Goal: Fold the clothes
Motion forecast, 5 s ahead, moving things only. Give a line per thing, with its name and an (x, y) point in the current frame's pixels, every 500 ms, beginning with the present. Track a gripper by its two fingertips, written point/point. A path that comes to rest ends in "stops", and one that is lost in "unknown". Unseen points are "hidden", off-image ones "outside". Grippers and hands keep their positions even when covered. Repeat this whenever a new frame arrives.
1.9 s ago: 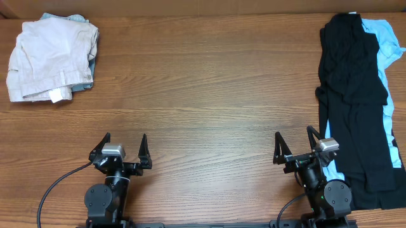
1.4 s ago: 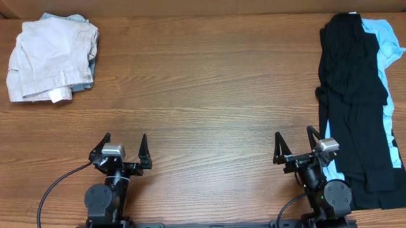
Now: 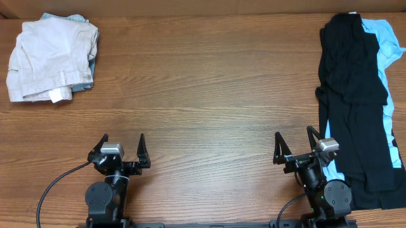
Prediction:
robot's left gripper: (108, 135)/(141, 134) (108, 135)/(141, 134) (106, 135)/(140, 134) (94, 129)/(129, 124) (93, 95)/(128, 86) (108, 87)/(140, 79) (116, 51)/(153, 50) (135, 61)/(167, 61) (136, 61)/(168, 61) stops
robot's right gripper: (278, 133)/(308, 127) (278, 133)/(308, 127) (283, 129)/(315, 125) (282, 129)/(314, 121) (275, 94)/(309, 93) (273, 78)/(305, 82) (335, 33)/(368, 43) (324, 65)/(348, 70) (330, 82)/(344, 86) (337, 82)/(337, 82) (345, 65)/(352, 68)

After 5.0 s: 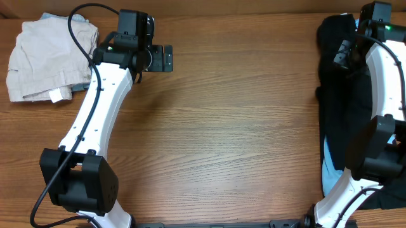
black t-shirt: (354, 100) (351, 100) (351, 100) (351, 100) (351, 100) (350, 100) (349, 100) (346, 98) (320, 93) (258, 115) (216, 129)
robot's left gripper: (136, 58)/(168, 58) (136, 58)/(168, 58) (136, 58)/(168, 57) (136, 58)/(168, 57) (136, 58)/(168, 57) (138, 60)/(169, 60) (138, 60)/(169, 60) (136, 51)/(168, 50) (84, 30)/(121, 23) (71, 40)/(107, 30) (121, 76)/(156, 69)
robot's right gripper: (345, 65)/(352, 68) (330, 67)/(348, 73) (298, 81)/(320, 85) (317, 83)/(327, 84) (322, 90)/(330, 93) (339, 86)/(352, 92) (335, 94)/(340, 96) (342, 83)/(342, 83) (245, 68)/(245, 68) (184, 105)/(211, 95) (272, 77)/(303, 82)

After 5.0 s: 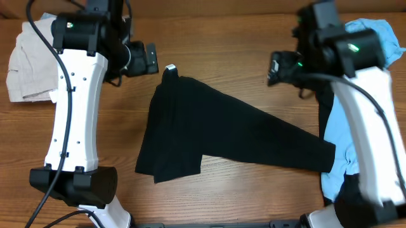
black t-shirt: (216, 129) (216, 129) (216, 129) (216, 129) (216, 129) (223, 123) (211, 117) (204, 115) stops
robot's left gripper: (121, 76)/(156, 69) (141, 110)/(175, 104) (151, 168)/(174, 160) (156, 178)/(170, 173) (163, 175)/(164, 175) (170, 115)/(170, 115) (149, 94)/(155, 92) (144, 127)/(163, 123) (148, 135)/(170, 133) (151, 140)/(168, 141) (158, 140)/(160, 141)
robot's right gripper: (272, 77)/(303, 82) (286, 118)/(319, 125) (277, 124)/(308, 131) (275, 124)/(305, 131) (275, 122)/(305, 130) (275, 123)/(305, 131) (272, 127)/(302, 134) (271, 123)/(300, 130) (270, 122)/(300, 127) stops

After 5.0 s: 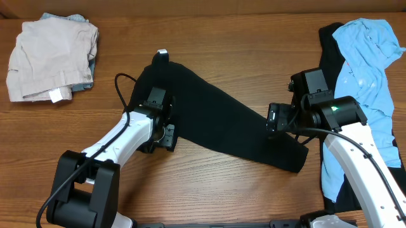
black t-shirt: (204, 115) (200, 115) (197, 109) (193, 103) (190, 103) (199, 103) (216, 110) (209, 125) (209, 133) stops
robot's left gripper: (158, 140)/(160, 141) (163, 71)/(163, 71) (162, 56)/(162, 56) (159, 20)/(159, 20) (160, 23)/(160, 23) (155, 22)/(156, 22) (117, 18)/(117, 18) (87, 51)/(88, 51) (145, 39)/(146, 39) (153, 40)/(153, 40) (153, 38)/(153, 38)
robot's right gripper: (269, 120)/(299, 125) (267, 121)/(296, 125) (268, 122)/(295, 127) (229, 119)/(254, 116) (224, 124)/(248, 119) (283, 101)/(286, 101) (327, 126)/(328, 126) (323, 119)/(324, 119) (265, 97)/(266, 97) (285, 98)/(298, 101) (241, 109)/(257, 107)

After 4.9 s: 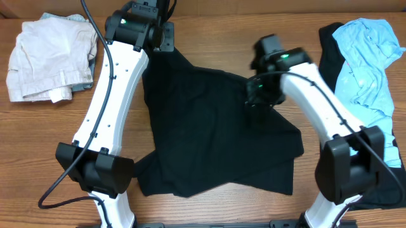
black t-shirt: (211, 132) (211, 132) (211, 130) (211, 112) (212, 91) (209, 103) (207, 115) stops
robot's left gripper: (153, 38)/(153, 38) (153, 38)/(153, 38) (154, 36)/(154, 36) (131, 9)/(132, 9) (31, 58)/(32, 58) outside (99, 16)/(99, 16) (129, 32)/(129, 32) (140, 49)/(140, 49) stops
robot's right gripper: (249, 102)/(265, 101) (249, 120)/(265, 118) (260, 118)/(260, 118) (343, 65)/(343, 65) outside (366, 113)/(366, 113) (302, 55)/(302, 55) (290, 58)/(294, 59) (274, 71)/(287, 72) (267, 70)/(279, 72) (263, 53)/(278, 55)

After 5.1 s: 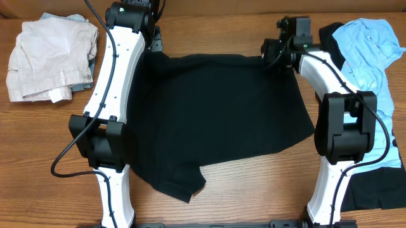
black t-shirt: (207, 117) (207, 117) (207, 117) (207, 117) (207, 116) (207, 124) (207, 127) (207, 127) (209, 125) (217, 119) (217, 116)
robot's left gripper: (141, 49)/(141, 49) (141, 49)/(141, 49) (141, 49)/(141, 49) (141, 48)/(141, 48) (142, 50)/(142, 50) (143, 86)/(143, 86) (133, 114)/(160, 111) (139, 83)/(165, 82) (140, 80)/(163, 80) (151, 89)/(165, 88) (163, 103)/(163, 103)
robot's right gripper: (264, 49)/(280, 51) (270, 63)/(285, 65) (265, 62)/(279, 62) (279, 61)/(279, 61) (282, 54)/(283, 54) (300, 76)/(300, 76) (290, 104)/(308, 106) (281, 79)/(298, 80) (290, 70)/(290, 70) (299, 47)/(324, 55) (296, 63)/(318, 70)

